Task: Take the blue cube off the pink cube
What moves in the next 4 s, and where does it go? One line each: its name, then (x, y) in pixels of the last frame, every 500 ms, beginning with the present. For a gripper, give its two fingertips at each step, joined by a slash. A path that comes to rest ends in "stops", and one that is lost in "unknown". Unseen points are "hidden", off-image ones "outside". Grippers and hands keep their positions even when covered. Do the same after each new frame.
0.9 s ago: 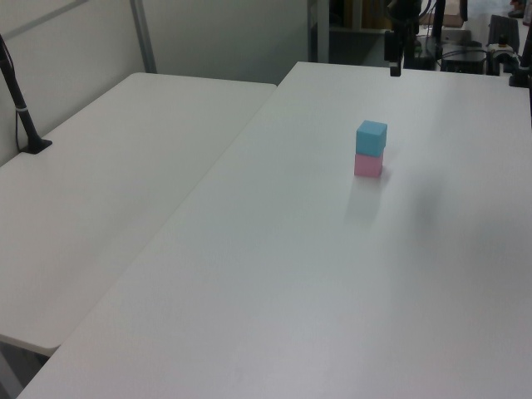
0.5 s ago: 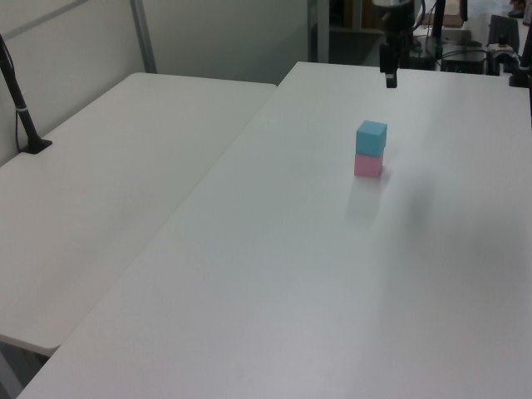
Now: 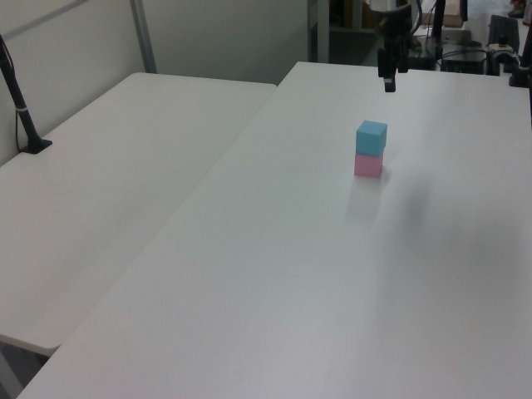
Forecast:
blue cube: (372, 139) (372, 139) (372, 139) (371, 139) (367, 130) (349, 194) (341, 217) (338, 224) (338, 224)
gripper: (403, 74)/(391, 92) (388, 86)/(375, 104) (375, 112)/(362, 129) (372, 129)/(363, 143) (371, 116)/(364, 127) (351, 175)/(346, 190) (337, 216)/(329, 234) (345, 152)/(331, 174) (386, 73)/(369, 89)

